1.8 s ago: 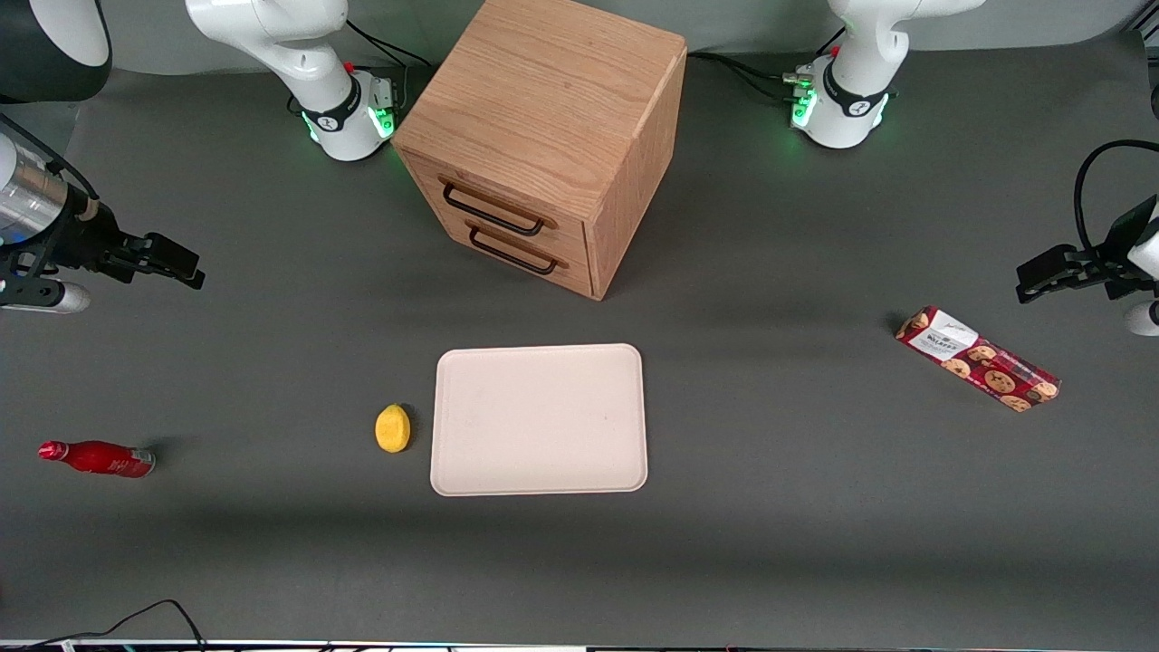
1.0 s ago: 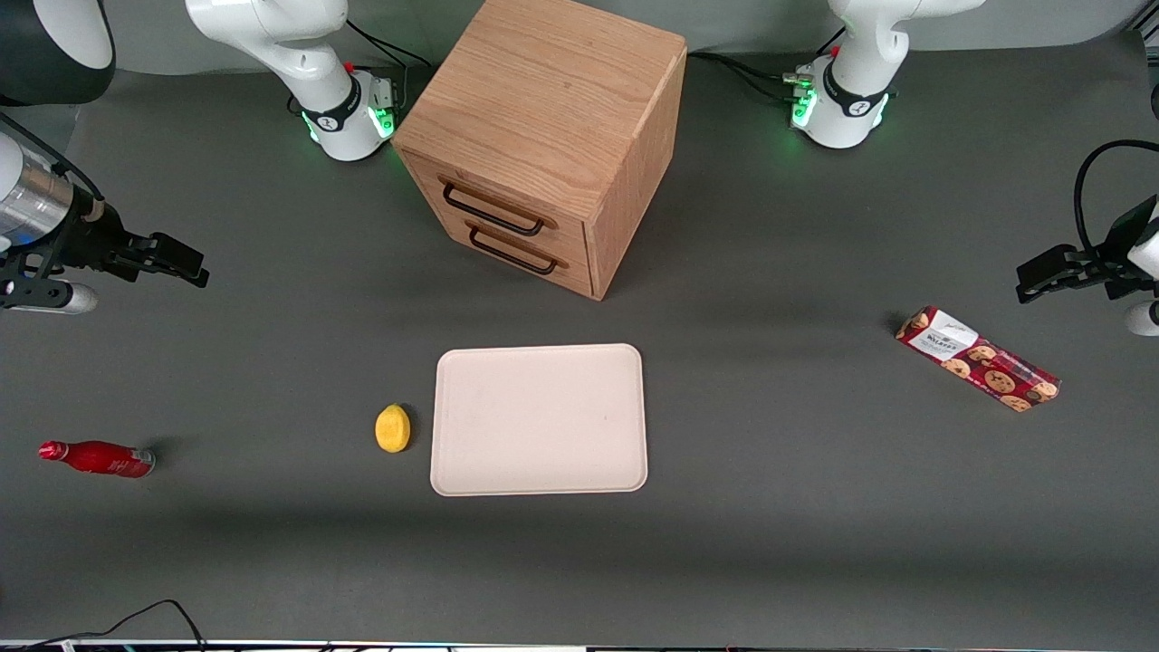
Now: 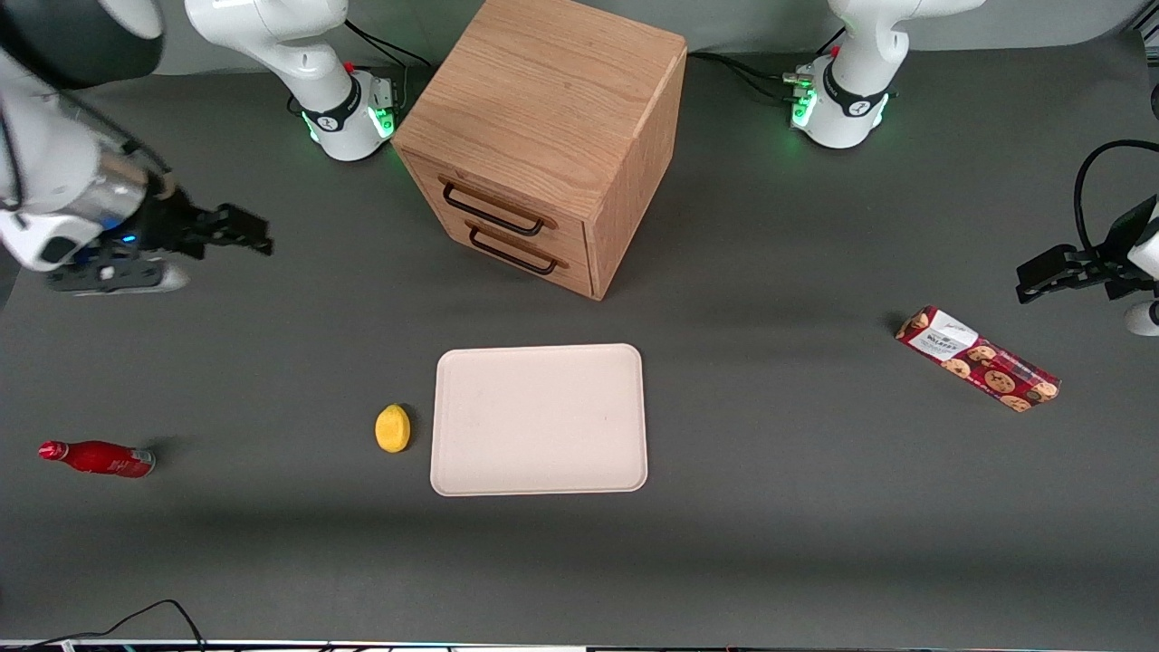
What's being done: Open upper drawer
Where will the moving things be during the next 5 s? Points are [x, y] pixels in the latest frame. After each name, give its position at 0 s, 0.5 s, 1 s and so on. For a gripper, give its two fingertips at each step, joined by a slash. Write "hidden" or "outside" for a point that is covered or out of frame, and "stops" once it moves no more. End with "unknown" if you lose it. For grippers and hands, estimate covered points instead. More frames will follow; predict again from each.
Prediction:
gripper: [207, 253]/[270, 249] [317, 215]/[381, 193] [387, 178]/[447, 146] [406, 180]/[463, 144] [426, 223]/[466, 172] [432, 249]/[471, 200] [449, 259]/[484, 213] [466, 255]/[498, 208] [458, 260]/[490, 215] stops

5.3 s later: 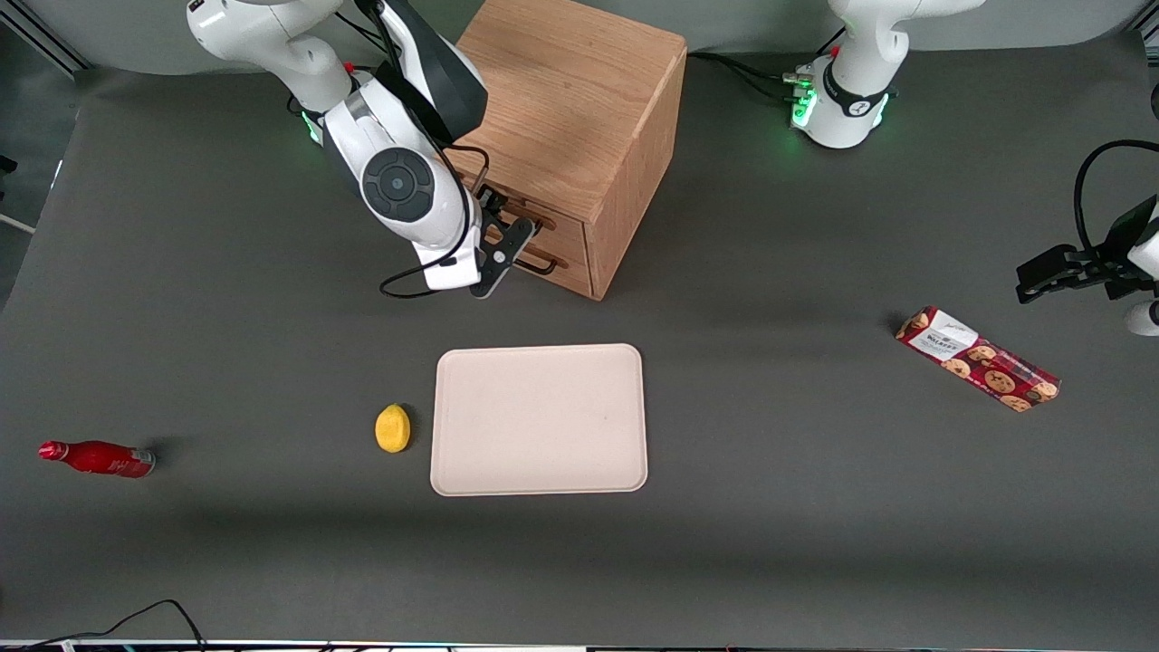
wooden upper drawer with black handle: [534, 152] [526, 166] [518, 179] [509, 194] [499, 211] [490, 226] [482, 240] [473, 255] [466, 266] [462, 273] [459, 276]
gripper: [463, 263]/[494, 219] [457, 284]/[489, 240] [447, 299]/[478, 253] [433, 318]/[463, 272] [422, 339]/[452, 291] [408, 357]/[438, 309] [397, 375]/[426, 325] [386, 393]/[415, 343] [374, 405]/[405, 356] [369, 414]/[399, 365] [366, 416]/[396, 366]

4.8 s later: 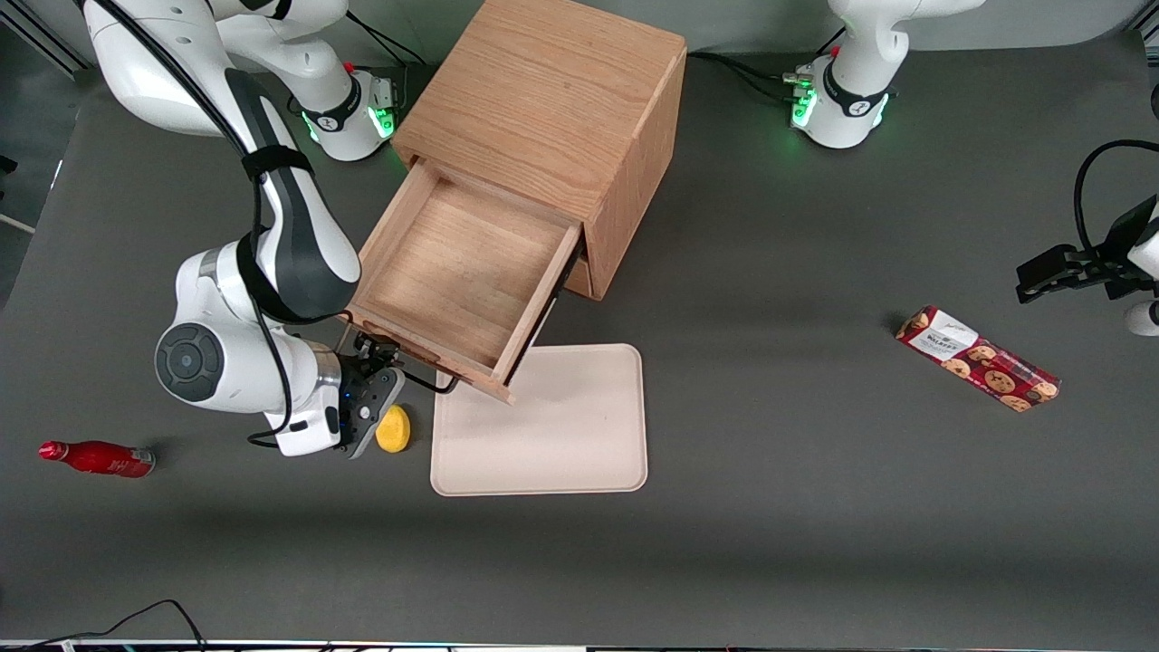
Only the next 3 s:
gripper: [367, 415]/[397, 365] [364, 419]/[394, 368] [333, 429]/[369, 373] [268, 375]/[319, 321] [218, 311]/[283, 293] [168, 283]/[231, 276] [141, 285]/[206, 280]

